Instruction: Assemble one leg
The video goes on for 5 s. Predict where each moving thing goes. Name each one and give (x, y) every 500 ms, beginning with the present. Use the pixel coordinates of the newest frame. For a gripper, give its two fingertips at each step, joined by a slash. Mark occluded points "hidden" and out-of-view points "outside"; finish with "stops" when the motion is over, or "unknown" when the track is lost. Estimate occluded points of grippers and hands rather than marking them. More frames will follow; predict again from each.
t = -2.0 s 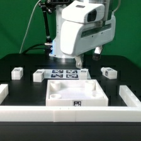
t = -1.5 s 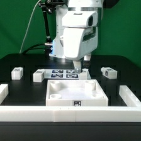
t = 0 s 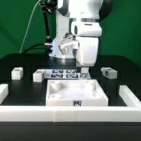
white square tabletop: (76, 94) (76, 94) (77, 94) (79, 93) (82, 93) (94, 95) (99, 98) stops
gripper: (83, 78)/(79, 73) (81, 89)/(78, 82) (80, 88)/(78, 84) (79, 86)/(78, 86) (81, 86)/(81, 86) (96, 88)/(95, 87) (100, 90)/(99, 90) (99, 90)/(99, 90) (101, 94)/(98, 87) (101, 91)/(98, 84) (102, 66)/(101, 63)

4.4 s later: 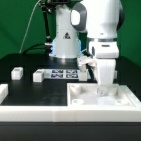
gripper: (101, 94)/(97, 86) (103, 70)/(101, 66) (100, 68)/(103, 64) (98, 66)/(111, 64) (102, 65)/(119, 64) (107, 66)/(123, 64) (108, 66)/(123, 64) (106, 65)/(120, 63) (105, 69)/(119, 67) (102, 72)/(116, 70) (103, 73)/(113, 72)

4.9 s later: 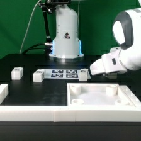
white table leg with tags: (109, 73) (108, 73) (108, 64) (109, 60) (111, 57) (113, 58) (116, 58) (119, 59) (128, 63) (129, 63) (124, 68)
gripper: (102, 73)/(114, 71) (105, 73)/(111, 72) (105, 65)/(111, 64) (106, 54)/(113, 53) (107, 55)/(114, 54) (110, 53)/(117, 53) (111, 56)/(118, 55) (112, 57)/(119, 56) (123, 61)/(130, 60) (125, 61)/(131, 60) (118, 65)/(126, 64)

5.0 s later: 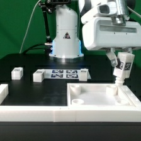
white table leg with tags: (124, 68) (122, 71) (123, 75) (127, 81) (124, 86) (124, 89) (125, 89) stops
gripper: (118, 65)/(126, 64) (117, 69)/(124, 69) (117, 71)/(125, 70) (120, 81)/(129, 80) (118, 85)/(126, 84) (118, 86)/(127, 85) (113, 87)/(132, 85) (113, 84)/(132, 82) (117, 77)/(136, 74) (124, 76)/outside (117, 82)/(136, 76)

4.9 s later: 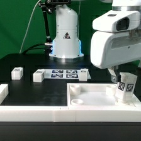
gripper: (118, 81)/(137, 75) (119, 83)/(133, 78) (121, 82)/(130, 79) (119, 82)/(131, 81) (118, 81)/(130, 82) (118, 80)/(130, 83) (114, 80)/(140, 82) (115, 83)/(140, 80) (121, 84)/(139, 78) (125, 82)/(134, 80) (122, 82)/(133, 81)

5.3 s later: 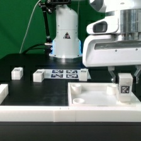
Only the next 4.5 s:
gripper: (119, 83)/(131, 82) (117, 83)/(128, 83) (122, 82)/(130, 84) (125, 82)/(131, 84) (118, 82)/(140, 84) (115, 84)/outside (117, 85)/(136, 83) (119, 85)/(131, 84) (119, 84)/(131, 85) (123, 84)/(131, 86)

